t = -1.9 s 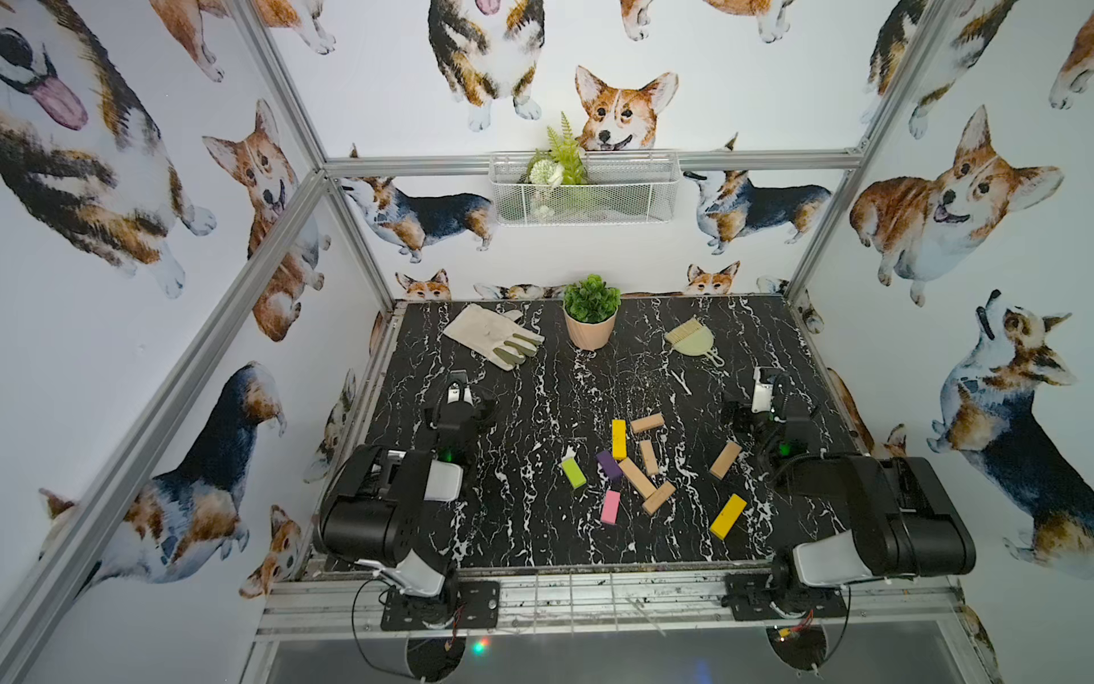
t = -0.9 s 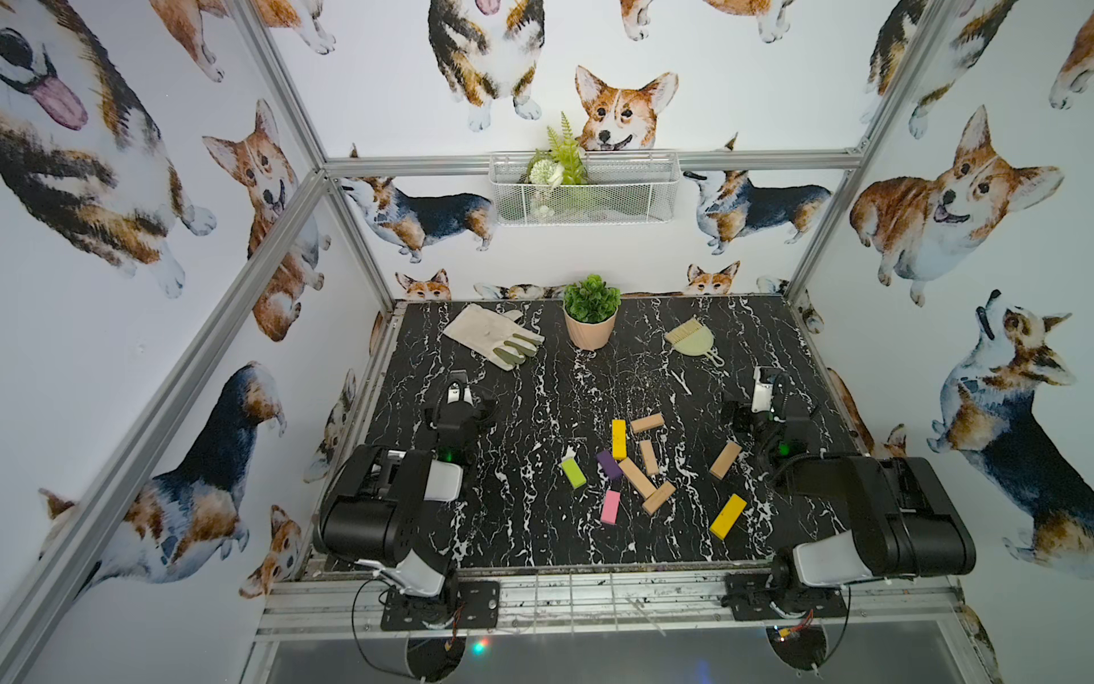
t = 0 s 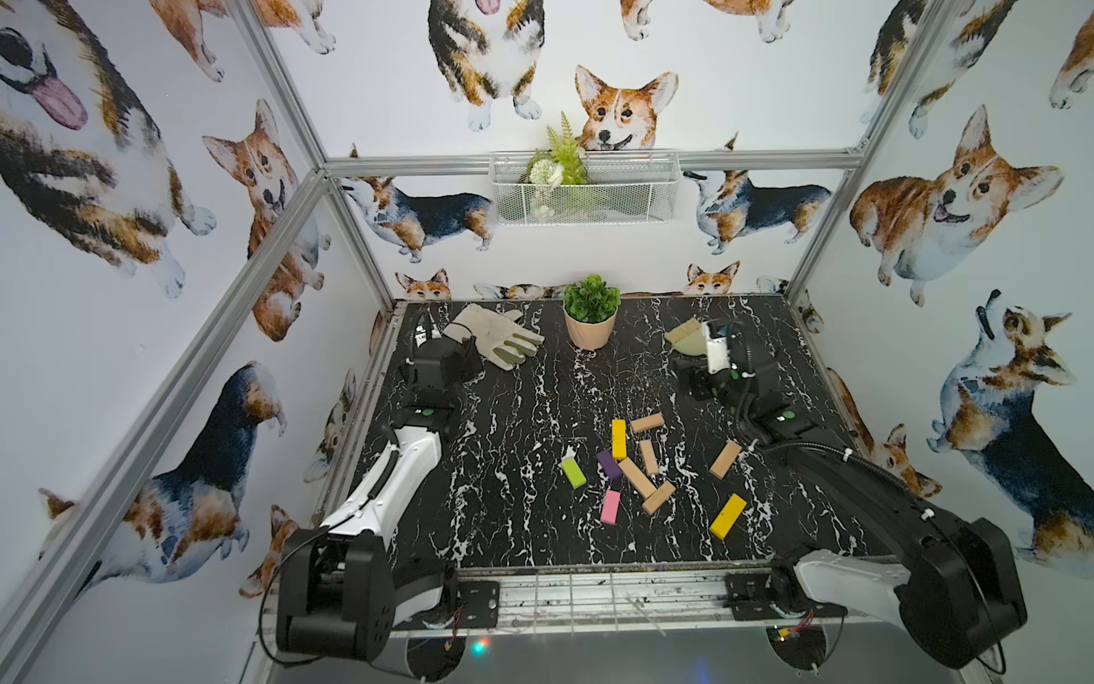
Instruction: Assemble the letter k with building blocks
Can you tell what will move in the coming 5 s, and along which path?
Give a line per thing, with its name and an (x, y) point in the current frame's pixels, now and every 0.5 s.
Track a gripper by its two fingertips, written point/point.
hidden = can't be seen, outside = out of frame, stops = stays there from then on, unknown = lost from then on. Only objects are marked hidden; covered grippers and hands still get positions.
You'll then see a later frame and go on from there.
green block: (573, 472) (573, 472) (573, 472) (573, 472) (576, 472) (574, 450) (572, 424) (572, 413) (573, 413) (573, 412) hidden
left gripper: (414, 366)/(477, 366) (424, 369)/(487, 369) (424, 384)/(486, 384) (424, 389)/(485, 389) (422, 391)/(484, 391) (423, 392)/(485, 392) (425, 393)/(486, 393) (426, 393)/(487, 393) (426, 393)/(487, 393) (442, 400)/(505, 400) (510, 426)/(569, 428)
right gripper: (687, 386)/(742, 378) (571, 446)/(612, 422) (559, 466)/(598, 446) (559, 476)/(589, 462) (566, 474)/(584, 465) (566, 451)/(582, 445) (564, 424)/(580, 421) (564, 413)/(581, 411) (562, 414)/(583, 412) (568, 400)/(598, 397) (627, 397)/(664, 392)

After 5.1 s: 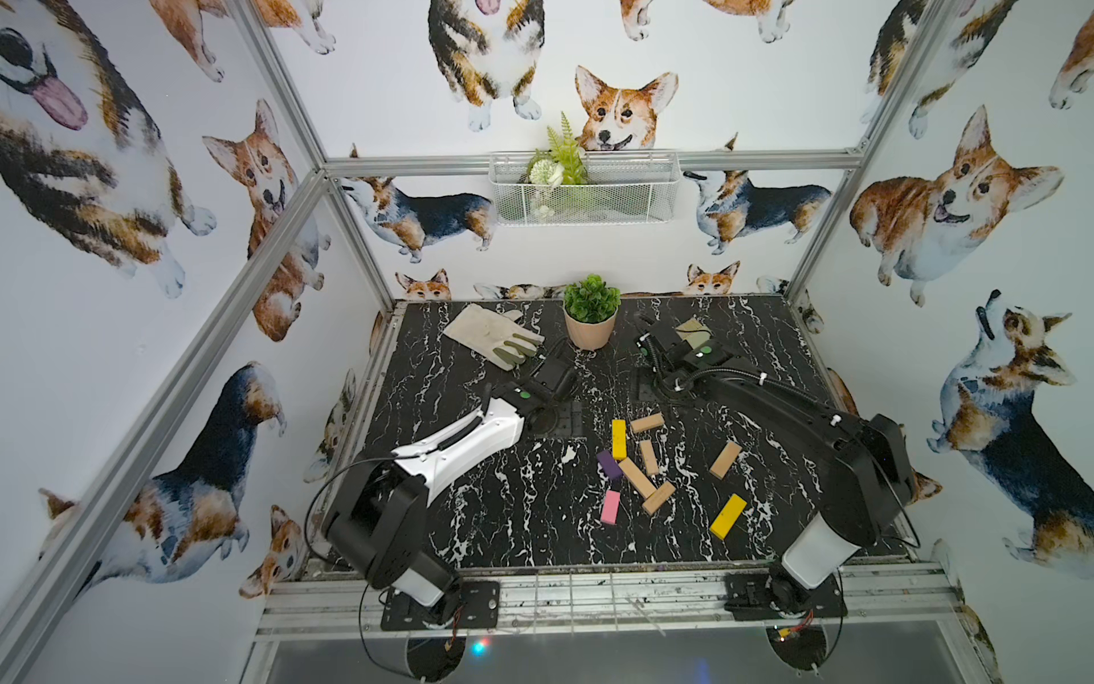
purple block: (609, 463) (609, 463) (609, 465) (604, 470) (604, 471) (604, 472) (600, 470) (591, 451) (576, 443) stops
left gripper: (523, 431)/(581, 433) (570, 445)/(620, 445) (583, 462)/(622, 446) (591, 470)/(618, 449) (594, 472)/(613, 455) (595, 474)/(609, 461) (591, 469)/(607, 462) (583, 448)/(600, 446) (568, 439)/(585, 438) stops
right gripper: (639, 398)/(677, 393) (676, 406)/(714, 401) (681, 411)/(719, 406) (682, 414)/(720, 409) (682, 415)/(720, 410) stops

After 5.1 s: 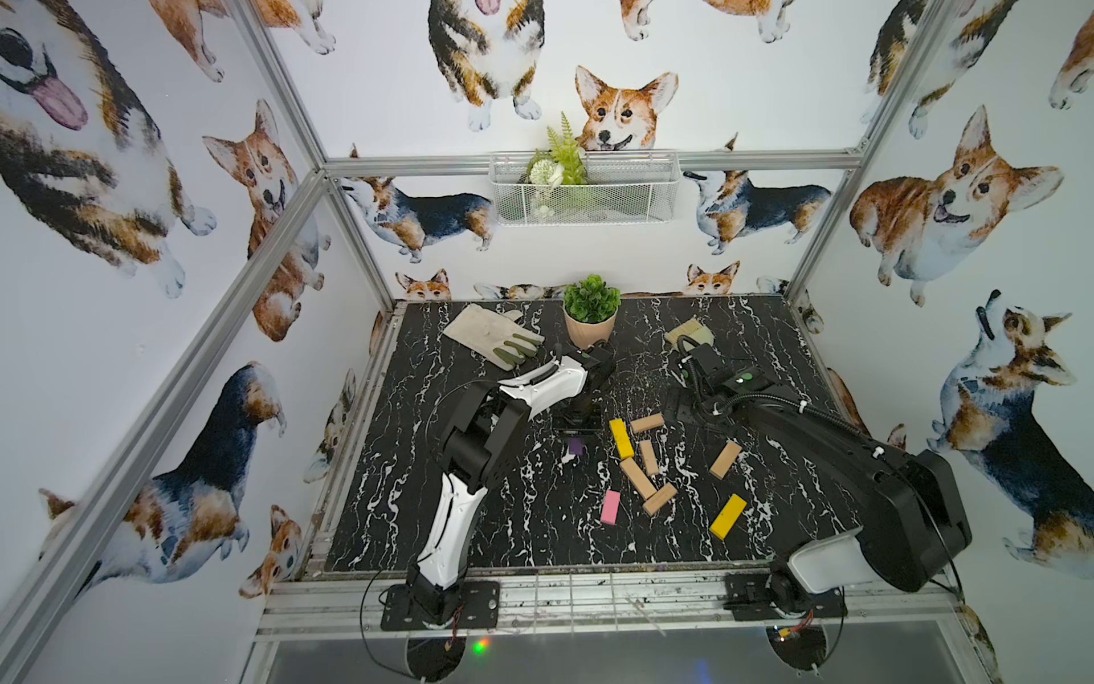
pink block: (610, 506) (610, 506) (610, 506) (610, 506) (610, 506) (610, 506) (609, 514) (609, 520) (603, 513) (586, 494) (580, 482)
left gripper: (566, 438)/(583, 436) (564, 434)/(581, 434) (562, 434)/(585, 434) (559, 425)/(591, 425) (508, 399)/(548, 399) (464, 422)/(507, 422) stops
right gripper: (675, 421)/(713, 416) (675, 421)/(713, 416) (675, 421)/(713, 416) (675, 421)/(713, 416) (615, 447)/(653, 443) (586, 475)/(627, 477) (587, 492)/(629, 494) (591, 503)/(630, 505) (591, 505)/(617, 507) (578, 487)/(595, 487) (571, 474)/(588, 474)

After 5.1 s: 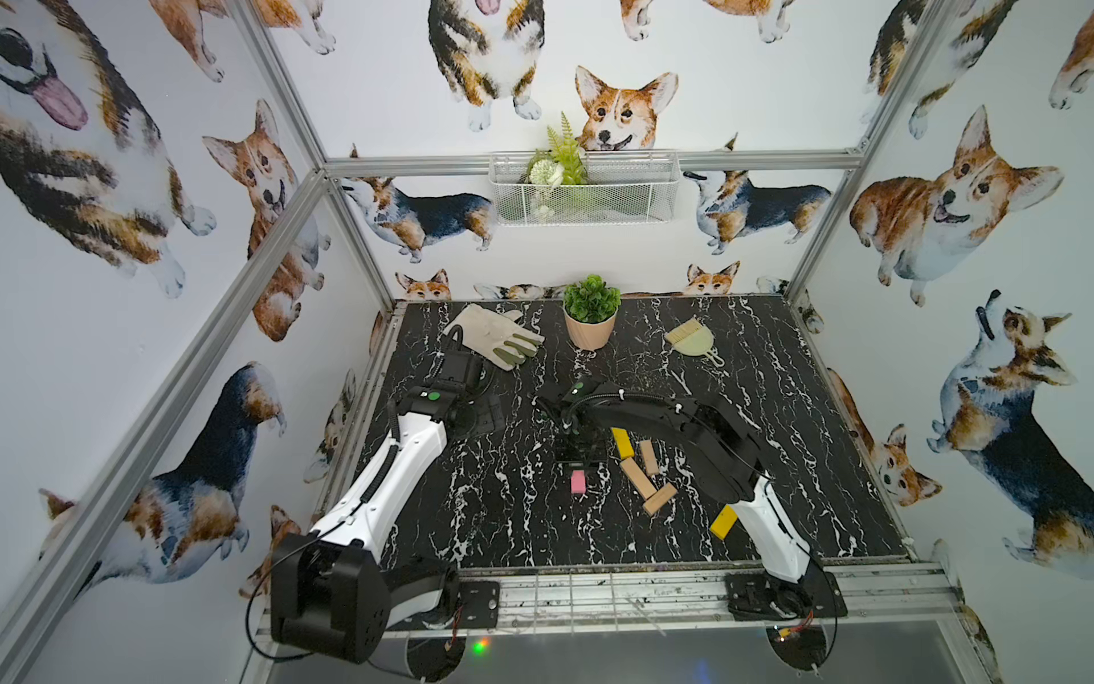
right gripper: (569, 470)/(586, 470) (568, 465)/(586, 465) (567, 459)/(585, 459) (563, 457)/(587, 457) (568, 440)/(598, 438) (581, 426)/(615, 422) (603, 429)/(637, 421) (606, 433)/(634, 423) (610, 434)/(628, 427) (608, 428)/(626, 424) (604, 419)/(621, 419)

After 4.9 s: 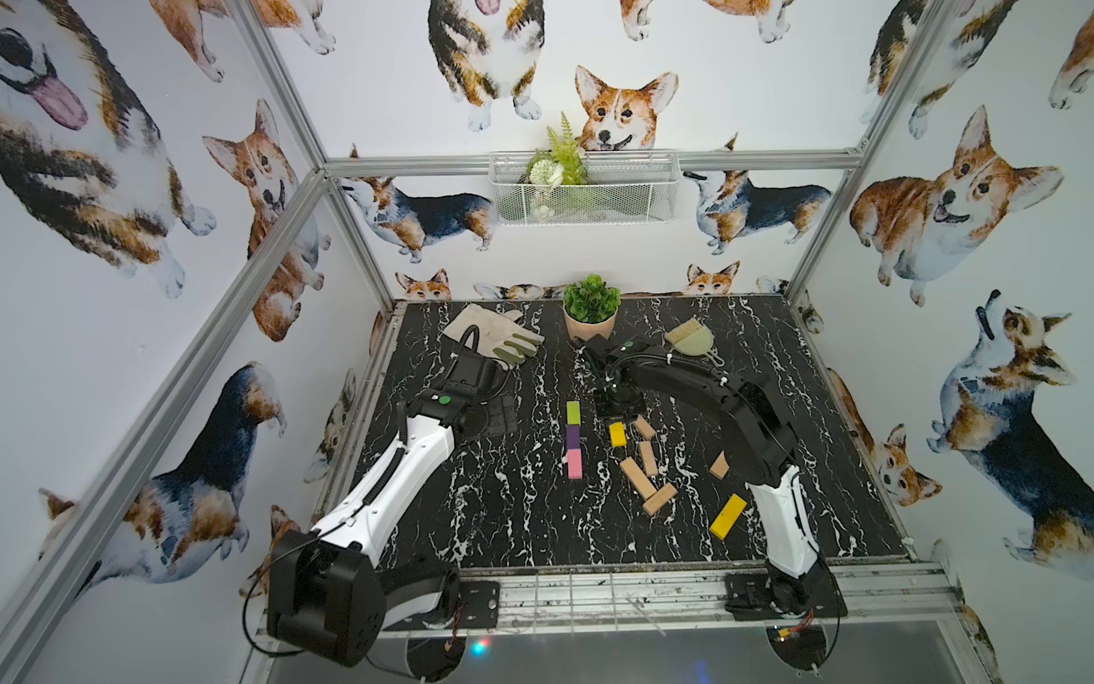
yellow block: (615, 427) (603, 419) (595, 414) (595, 416) (597, 416) (597, 416) (597, 416) (597, 416) hidden hidden hidden
left gripper: (472, 431)/(515, 431) (472, 431)/(515, 431) (472, 431)/(515, 431) (472, 431)/(515, 431) (472, 431)/(515, 431) (472, 431)/(515, 431) (484, 437)/(526, 437) (496, 443)/(538, 443) (595, 460)/(632, 472) (621, 465)/(660, 463) (621, 478)/(650, 462)
right gripper: (607, 422)/(624, 421) (598, 411)/(614, 416) (591, 404)/(607, 413) (592, 405)/(607, 414) (593, 405)/(609, 416) (590, 404)/(612, 417) (618, 408)/(642, 422) (646, 412)/(672, 426) (740, 410)/(762, 434) (735, 422)/(757, 446) (735, 426)/(757, 450)

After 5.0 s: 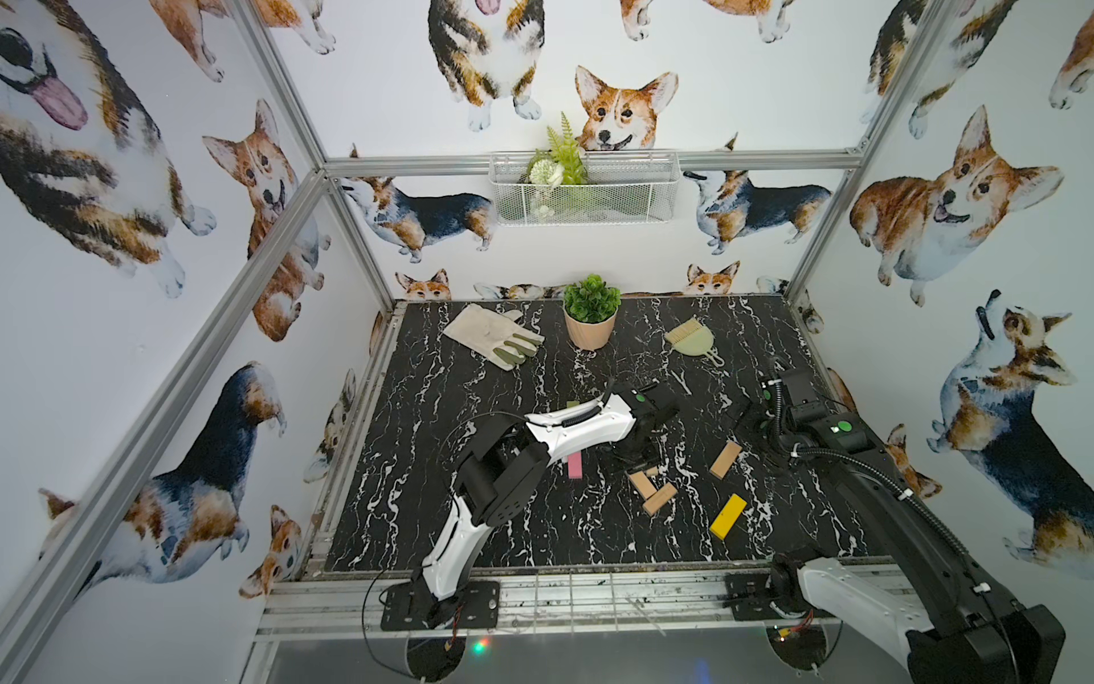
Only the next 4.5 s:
plain wooden block: (638, 477) (638, 477) (636, 480) (632, 477) (614, 458) (601, 456) stops
left gripper: (621, 479)/(650, 462) (622, 479)/(644, 463) (625, 480)/(640, 468) (622, 477)/(636, 465) (603, 458)/(617, 446) (590, 456)/(604, 444) (593, 458)/(607, 446) (592, 457)/(605, 445) (586, 458)/(611, 439) (567, 415)/(605, 398)
right gripper: (735, 426)/(757, 450) (735, 427)/(757, 451) (735, 427)/(757, 451) (735, 427)/(757, 451) (735, 427)/(757, 451) (733, 427)/(756, 451) (733, 427)/(756, 451) (733, 427)/(756, 451) (733, 427)/(756, 451) (703, 416)/(727, 439)

